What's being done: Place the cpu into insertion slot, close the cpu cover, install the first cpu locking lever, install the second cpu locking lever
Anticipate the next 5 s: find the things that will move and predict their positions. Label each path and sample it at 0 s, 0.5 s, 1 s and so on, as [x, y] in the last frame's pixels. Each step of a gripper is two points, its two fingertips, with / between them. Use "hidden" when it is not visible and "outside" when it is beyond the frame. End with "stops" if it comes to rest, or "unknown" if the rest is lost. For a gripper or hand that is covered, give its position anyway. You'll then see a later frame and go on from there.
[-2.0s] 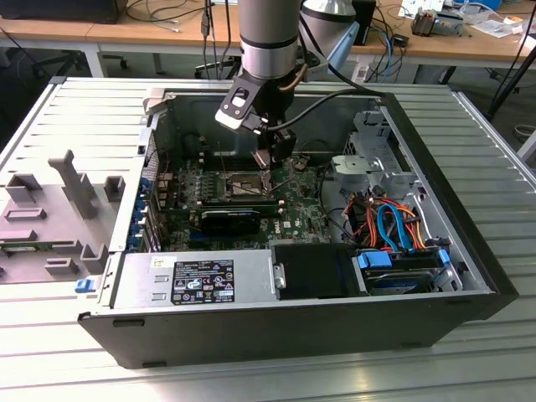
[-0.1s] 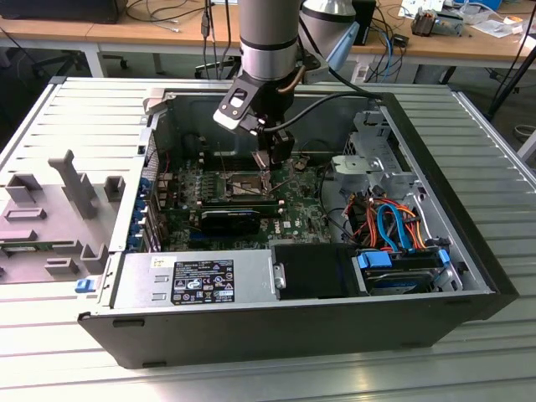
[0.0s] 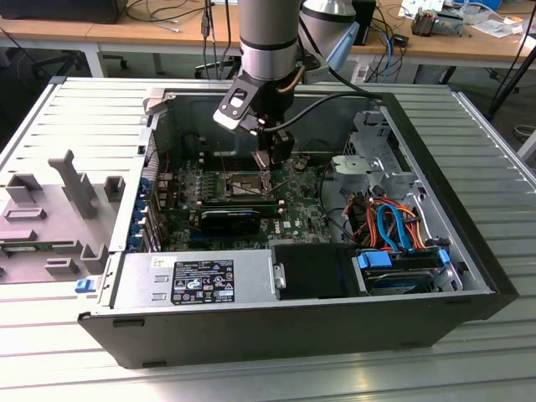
gripper: [274, 169]/[265, 153] [274, 169]/[265, 153] [274, 169]/[265, 153] [274, 169]/[265, 153] [274, 169]/[266, 153] [273, 170]/[266, 153] [273, 170]/[267, 153] [273, 170]/[267, 153] [273, 171]/[268, 154] [262, 173]/[258, 156] [262, 173]/[259, 156]

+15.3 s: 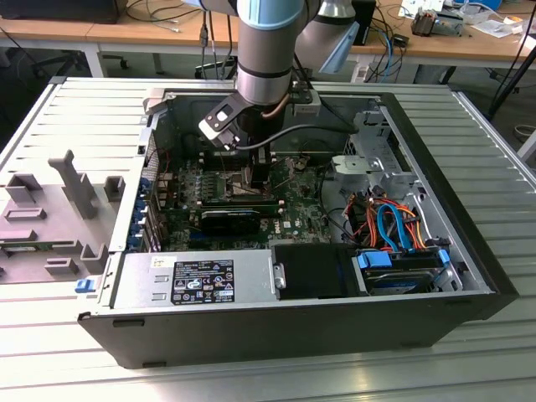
gripper: [256, 187]/[255, 170] [256, 188]/[255, 171] [255, 188]/[254, 171] [255, 188]/[253, 171] [254, 188]/[252, 171] [252, 189]/[250, 172] [251, 190]/[249, 173] [250, 191]/[248, 174] [248, 191]/[247, 174] stops

